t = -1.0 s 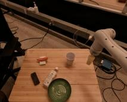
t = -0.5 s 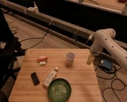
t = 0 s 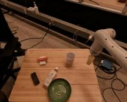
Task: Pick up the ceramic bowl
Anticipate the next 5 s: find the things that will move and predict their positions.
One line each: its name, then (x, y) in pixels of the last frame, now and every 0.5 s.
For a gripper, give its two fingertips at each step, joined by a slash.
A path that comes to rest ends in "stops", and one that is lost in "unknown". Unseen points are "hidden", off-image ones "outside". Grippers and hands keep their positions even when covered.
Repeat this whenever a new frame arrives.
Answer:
green ceramic bowl: (60, 90) (60, 90) (60, 90) (60, 90) (60, 90) (60, 90) (60, 90) (60, 90) (60, 90) (59, 92) (59, 93)
robot's right gripper: (89, 64)/(92, 54) (89, 64)/(92, 54) (89, 64)/(92, 54) (86, 64)/(89, 53) (78, 71)/(81, 59) (72, 79)/(73, 66) (72, 80)/(73, 66) (65, 84)/(67, 71) (61, 90)/(63, 77) (60, 90)/(62, 81) (62, 85)/(63, 82)

